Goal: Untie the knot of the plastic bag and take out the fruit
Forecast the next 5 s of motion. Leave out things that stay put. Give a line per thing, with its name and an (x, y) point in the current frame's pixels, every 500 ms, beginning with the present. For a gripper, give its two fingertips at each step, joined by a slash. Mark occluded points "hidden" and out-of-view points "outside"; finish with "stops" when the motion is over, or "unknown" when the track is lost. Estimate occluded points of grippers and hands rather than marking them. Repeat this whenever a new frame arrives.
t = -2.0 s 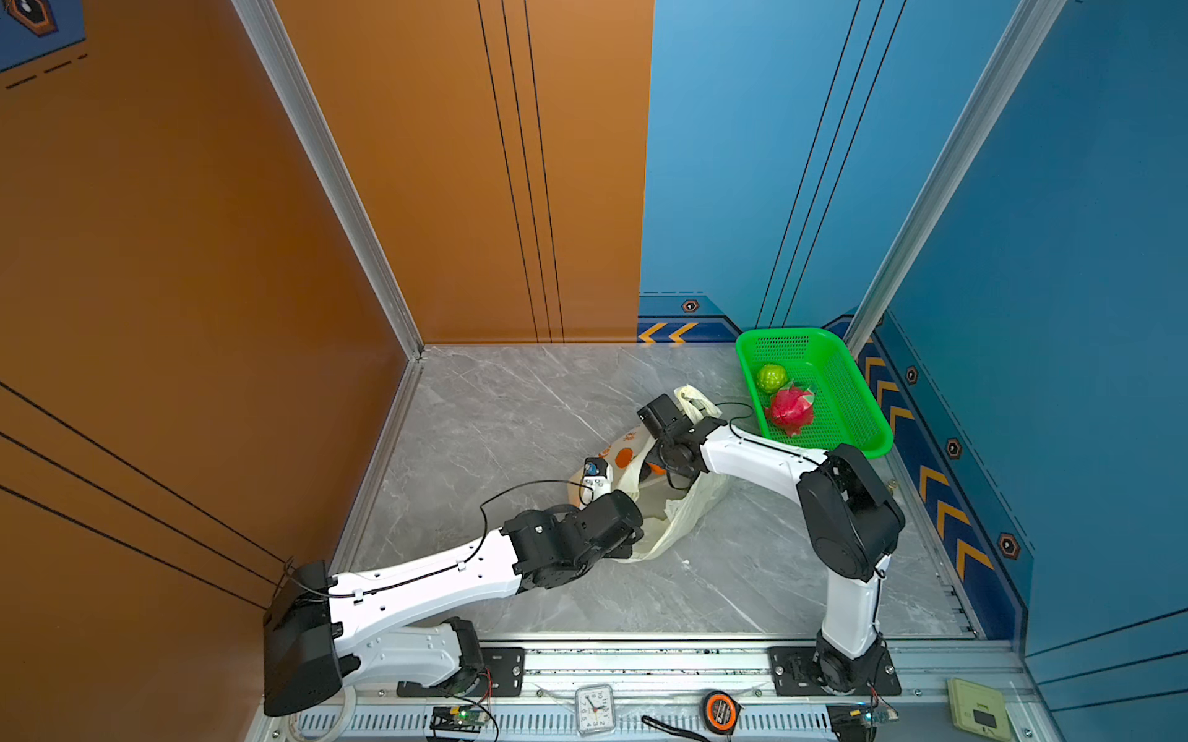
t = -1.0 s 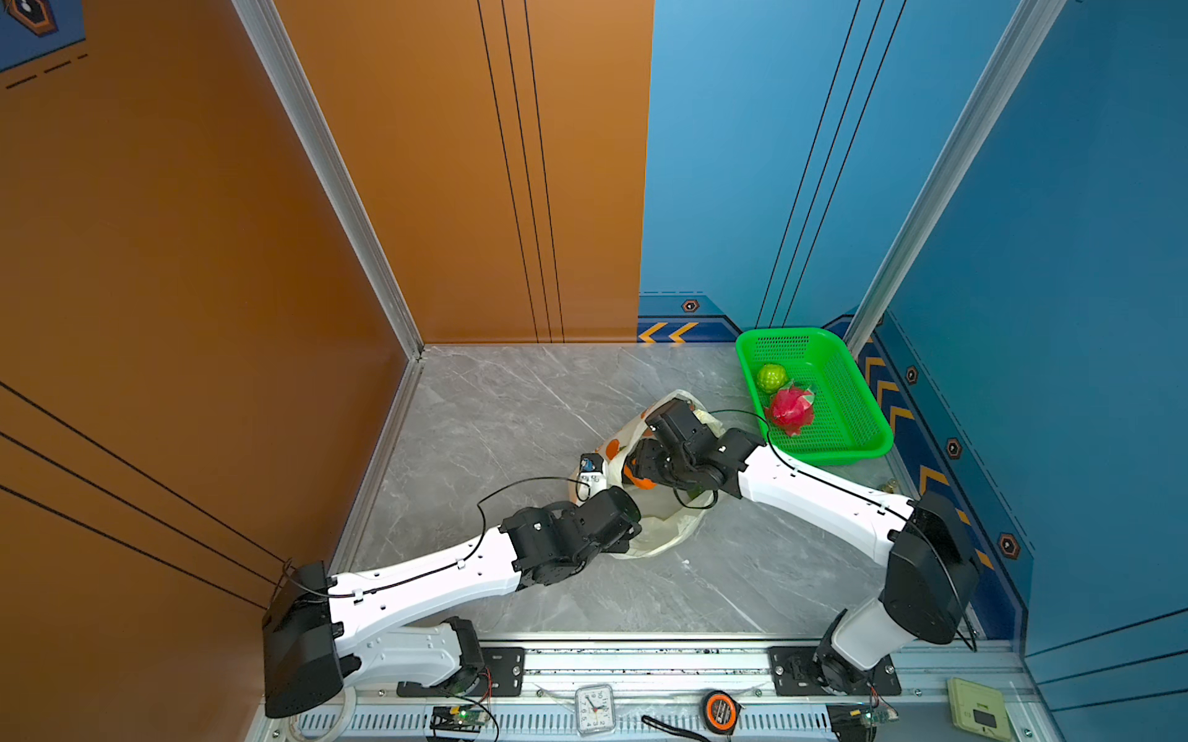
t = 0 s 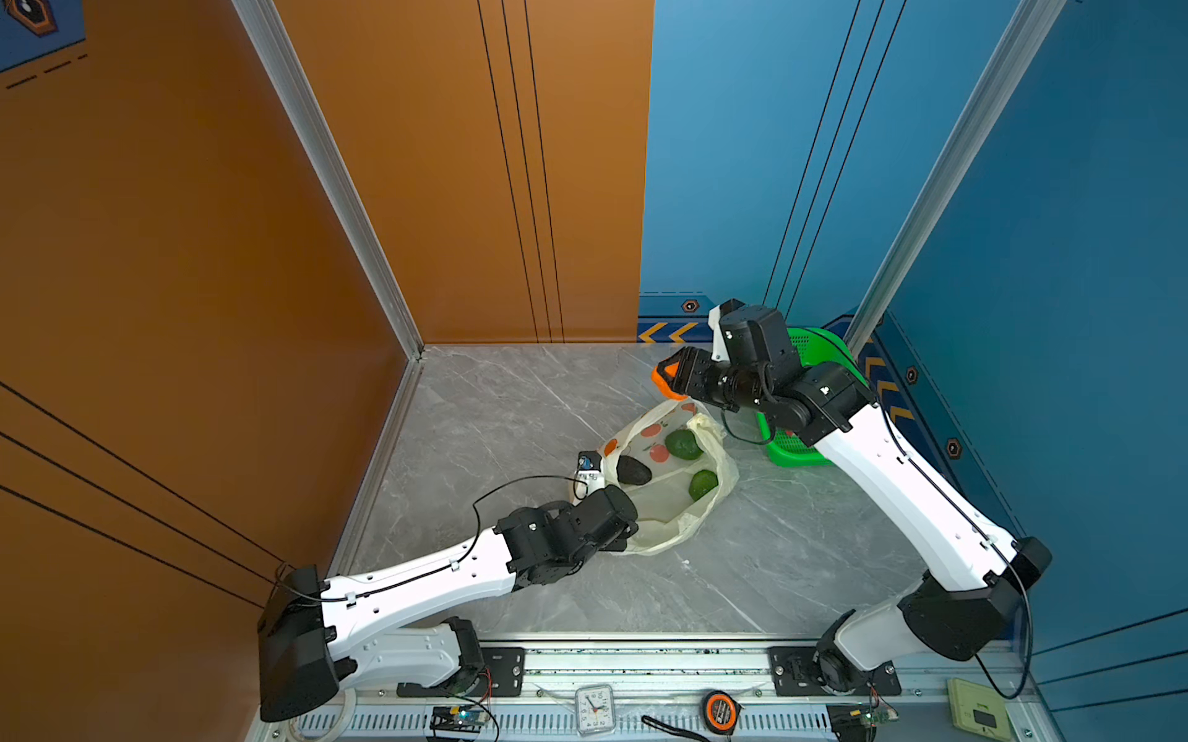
orange fruit: (670, 378) (773, 370) (819, 419) (812, 438) (805, 441) (798, 441) hidden hidden (796, 441) hidden (796, 441)
robot's right gripper: (663, 369)/(690, 378) (779, 356)/(803, 372) (815, 406)/(839, 421) (809, 411)/(850, 434) (779, 390)/(823, 412) (664, 375)/(712, 382) (595, 423)/(642, 423) (625, 467)/(670, 460) (652, 475)/(698, 465) (669, 479)/(715, 471) (647, 487)/(689, 479)

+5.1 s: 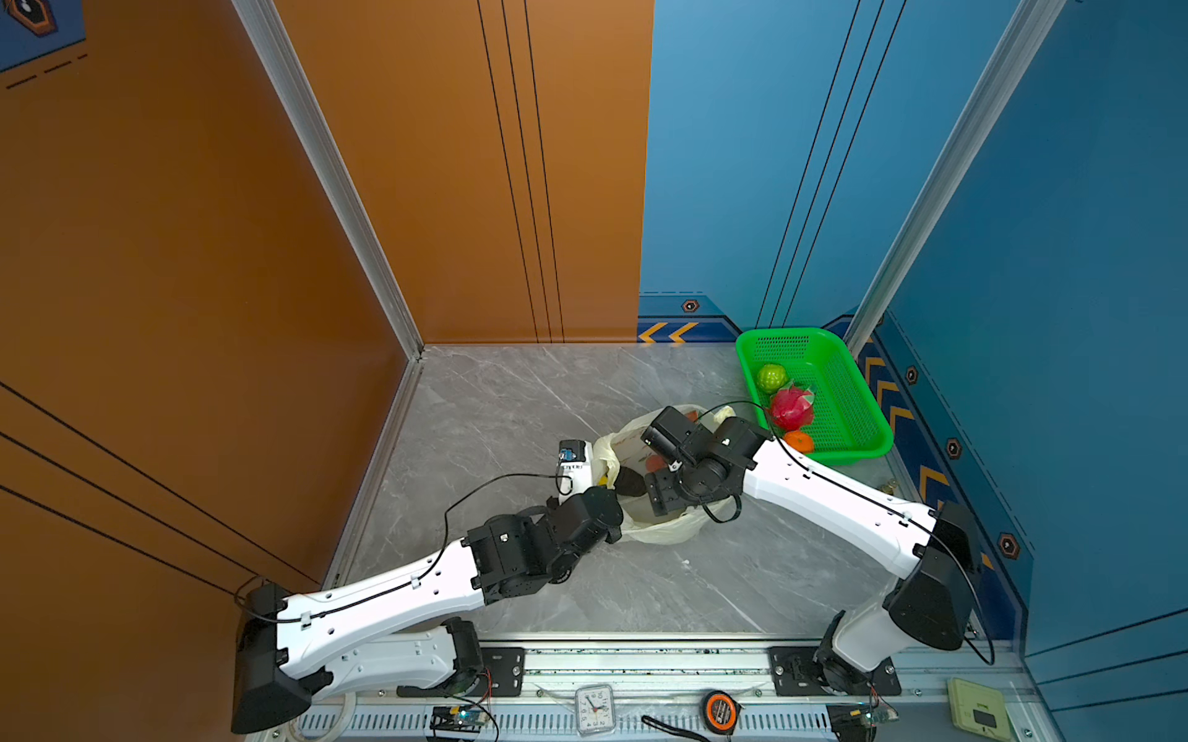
round green avocado: hidden hidden (689, 495) (684, 495) (680, 492) (685, 490) (685, 491) (681, 492) (667, 497) (672, 458) (708, 373)
robot's left gripper: (606, 490)/(607, 490) (606, 490)/(607, 490) (613, 506)/(614, 506) (623, 531)/(624, 531) (617, 520)/(618, 520) (621, 524)/(622, 525) (630, 526)/(631, 526) (629, 523)/(630, 523) (628, 520)/(628, 520) stops
robot's right gripper: (654, 501)/(695, 490) (651, 520)/(690, 505) (636, 506)/(677, 500) (660, 482)/(701, 484) (624, 480)/(664, 484) (646, 468)/(687, 477) (669, 479)/(706, 489) (674, 483)/(696, 488) (657, 491)/(679, 495) (653, 472)/(676, 475) (699, 365)/(720, 375)

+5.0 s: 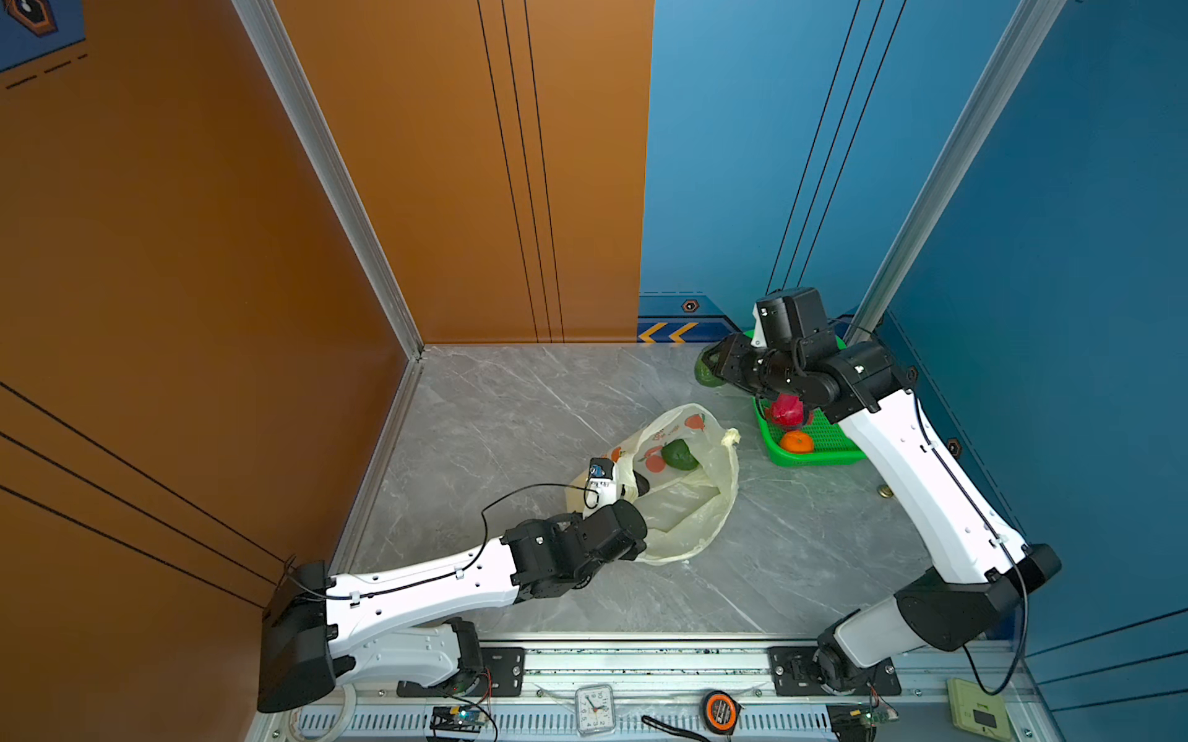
round green avocado: (711, 367) (807, 379) (831, 420) (840, 436) stops
robot's right gripper: (707, 359)/(728, 370) (809, 368)/(828, 382) (826, 411)/(844, 424) (819, 414)/(848, 433) (795, 384)/(827, 403) (691, 379)/(730, 385) (637, 464)/(675, 457) (653, 502)/(689, 496) (664, 463)/(700, 468) (667, 447)/(700, 460) (666, 444)/(699, 459)

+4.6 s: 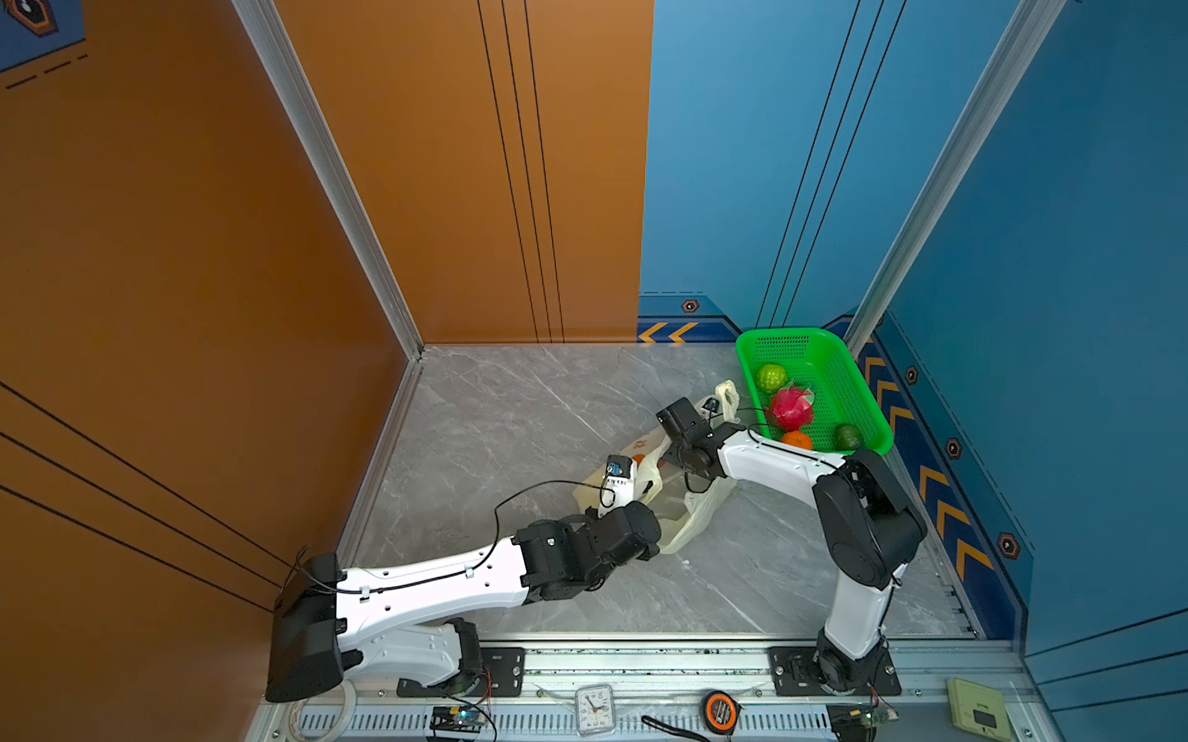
dark green avocado: hidden hidden hidden hidden (653, 471) (650, 481) (651, 442) (721, 367) (793, 387) (829, 423) (819, 439)
robot's right gripper: (668, 445)/(701, 459) (664, 443)/(699, 456) (668, 436)/(697, 445) (654, 448)/(683, 456) (644, 467)/(673, 474) (650, 482)/(682, 486) (646, 442)/(678, 447) (705, 352)/(733, 367) (807, 370)/(832, 392) (828, 409)/(853, 433) (818, 407)/(849, 434)

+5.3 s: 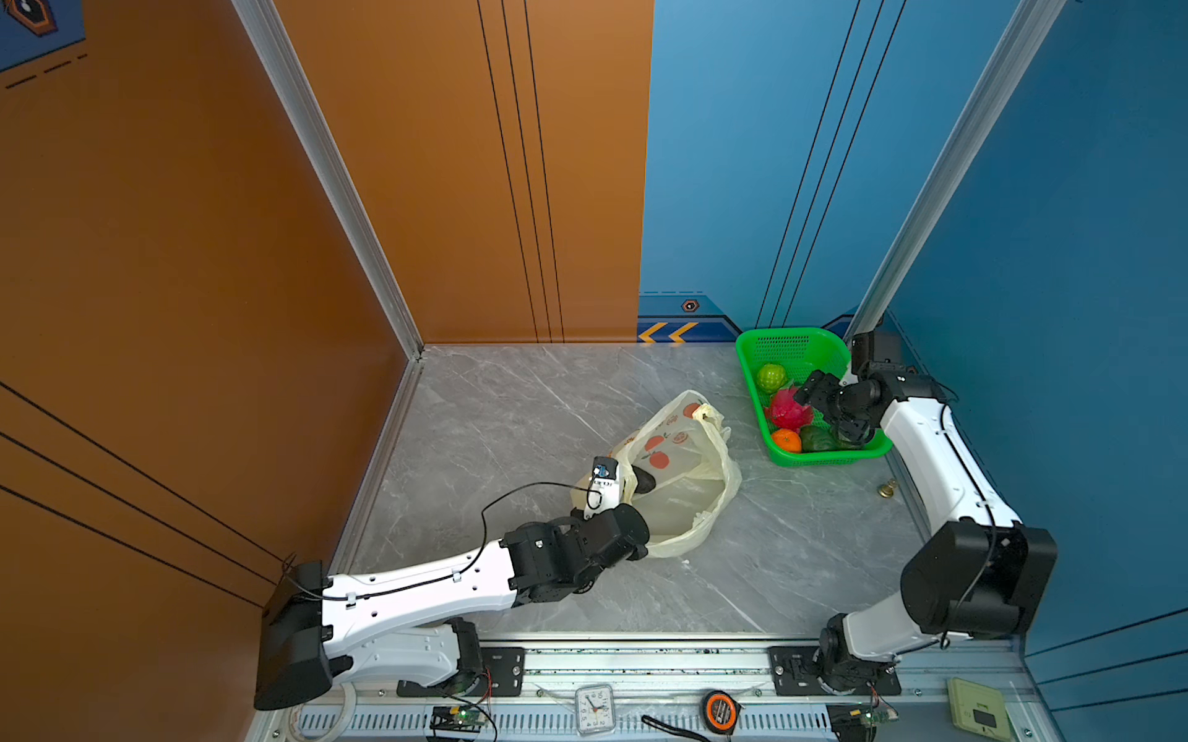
pale plastic bag: (670, 479) (670, 477) (670, 477) (667, 487) (662, 507) (660, 516) (658, 516) (657, 514) (657, 511) stops
orange fruit: hidden hidden hidden hidden hidden (625, 525) (624, 527) (624, 527) (626, 520) (640, 495) (672, 439)
robot's left gripper: (624, 509)/(625, 509) (624, 507)/(625, 507) (624, 507)/(625, 507) (622, 507)/(623, 507) (620, 520)/(622, 520) (612, 538)/(613, 538) (612, 539)/(612, 539) (610, 538)/(611, 538) (607, 535)/(608, 535) (604, 527)/(605, 527) (608, 525)/(609, 525)
robot's right gripper: (798, 396)/(833, 421) (714, 396)/(752, 409) (646, 447)/(685, 450) (646, 497)/(682, 488) (673, 567)/(709, 557) (638, 534)/(678, 530) (614, 522)/(652, 524) (603, 518)/(633, 523) (608, 510)/(631, 514) (633, 501)/(657, 505) (651, 431)/(674, 438)

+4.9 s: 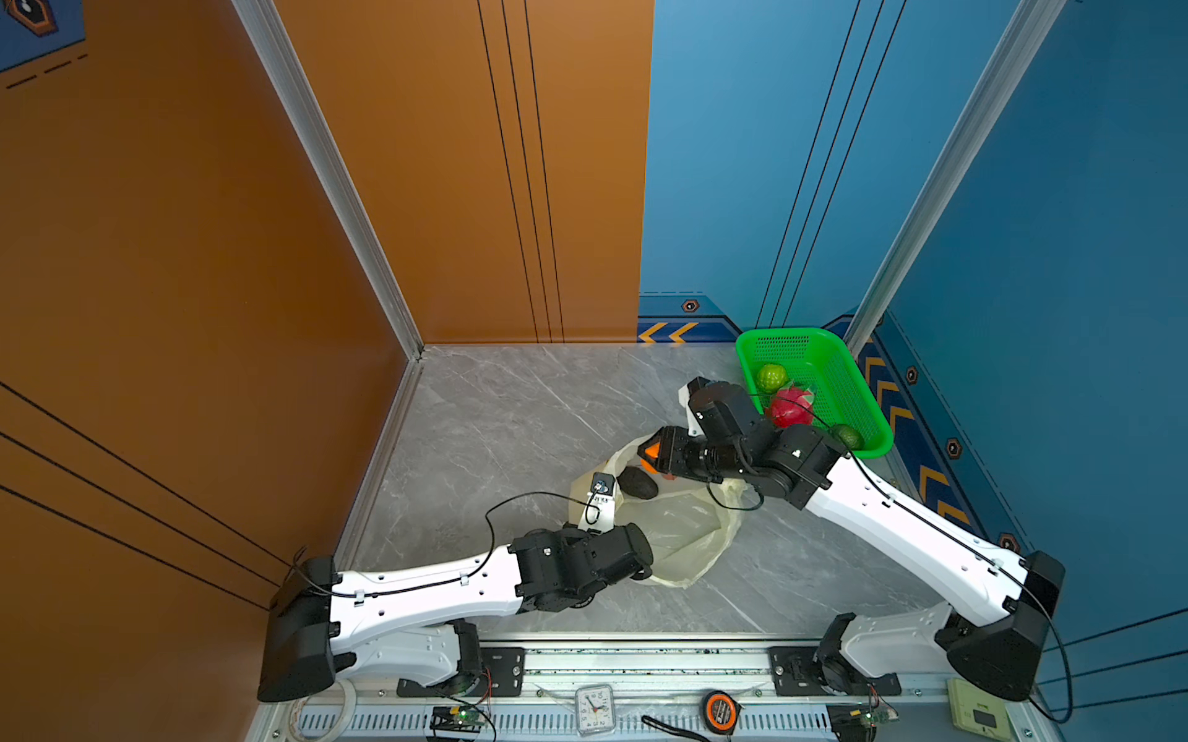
orange fruit: (653, 454) (748, 377) (816, 397) (830, 410) (830, 411) (832, 410) hidden (832, 410) stops
robot's right gripper: (643, 451)/(667, 457) (739, 367)/(758, 382) (818, 384)/(835, 401) (828, 399)/(850, 421) (822, 389)/(848, 413) (760, 381)/(791, 400) (662, 383)/(695, 392) (624, 453)/(660, 452) (647, 513)/(683, 506) (652, 530)/(687, 522) (643, 523)/(678, 520)

